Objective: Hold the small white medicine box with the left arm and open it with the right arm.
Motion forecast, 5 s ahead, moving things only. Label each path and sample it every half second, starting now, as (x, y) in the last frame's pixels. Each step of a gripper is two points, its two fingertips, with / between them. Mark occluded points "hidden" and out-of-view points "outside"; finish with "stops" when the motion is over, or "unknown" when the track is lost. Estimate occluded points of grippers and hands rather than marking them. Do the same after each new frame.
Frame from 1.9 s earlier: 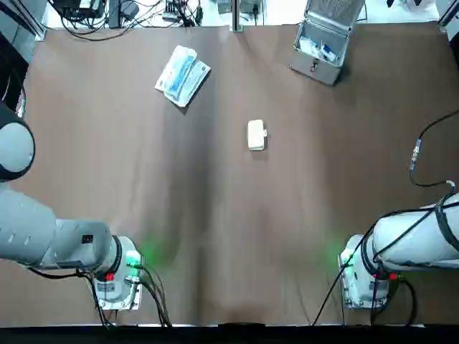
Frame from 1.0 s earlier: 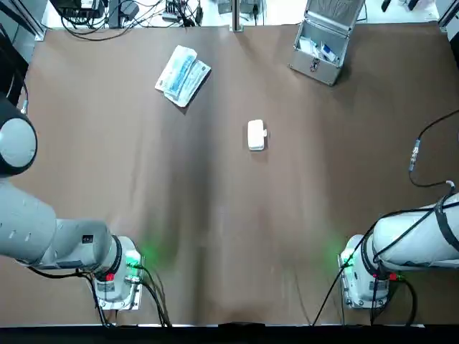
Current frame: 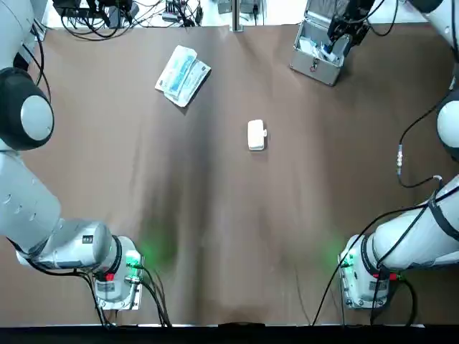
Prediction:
left gripper: (108, 24)/(131, 19) (110, 26)/(125, 16) (132, 23)/(143, 15) (152, 29)/(160, 19) (171, 56)/(180, 38) (189, 84)/(200, 63) (207, 107)/(217, 86) (225, 126)/(235, 105) (238, 139)/(246, 118) (245, 142)/(251, 121) (246, 141)/(251, 121)
right gripper: (328, 52)/(346, 55) (319, 72)/(329, 74) (312, 81)/(318, 82) (304, 89)/(306, 91) (292, 99)/(294, 101) (284, 109)/(286, 111) (279, 117)/(281, 119) (276, 124)/(278, 127) (273, 129)/(275, 131) (273, 130)/(275, 132) (270, 132)/(272, 135)

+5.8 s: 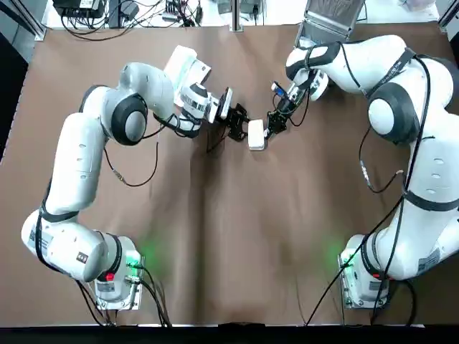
left gripper: (247, 139)/(251, 122) (247, 139)/(251, 122) (247, 139)/(251, 122) (247, 139)/(251, 122) (247, 139)/(251, 122) (247, 139)/(251, 122) (247, 139)/(251, 122) (245, 140)/(251, 120) (240, 133)/(247, 111) (225, 116)/(233, 97) (203, 100)/(212, 83)
right gripper: (265, 136)/(267, 138) (264, 136)/(266, 138) (264, 135)/(266, 137) (261, 133)/(264, 135) (256, 133)/(259, 135) (253, 133)/(256, 136) (250, 134)/(253, 136) (249, 135)/(251, 137) (247, 134)/(249, 137) (244, 134)/(246, 136) (239, 136)/(241, 138)

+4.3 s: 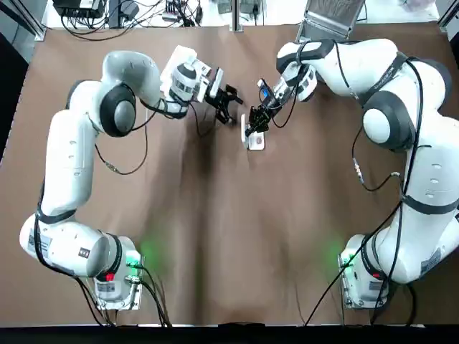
left gripper: (235, 123)/(242, 102) (213, 109)/(222, 90) (192, 91)/(202, 74) (162, 87)/(172, 71) (146, 72)/(155, 55) (139, 58)/(150, 48) (131, 44)/(144, 41) (120, 33)/(138, 34) (110, 26)/(134, 27) (101, 23)/(124, 20) (85, 20)/(108, 19)
right gripper: (245, 134)/(247, 136) (242, 134)/(244, 136) (235, 138)/(237, 140) (235, 141)/(237, 143) (235, 142)/(237, 144) (245, 129)/(248, 131) (256, 116)/(258, 118) (270, 99)/(273, 101) (293, 72)/(297, 74) (317, 46)/(326, 49) (334, 26)/(351, 30)

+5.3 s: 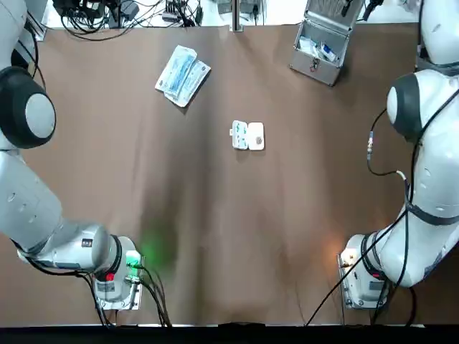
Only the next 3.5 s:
left gripper: (76, 19)/(99, 18) (63, 15)/(88, 16) (56, 14)/(82, 15) (57, 13)/(83, 14) (60, 12)/(84, 12) outside outside outside
right gripper: (343, 16)/(364, 19) (357, 9)/(381, 10) (371, 6)/(397, 5) outside outside outside outside outside

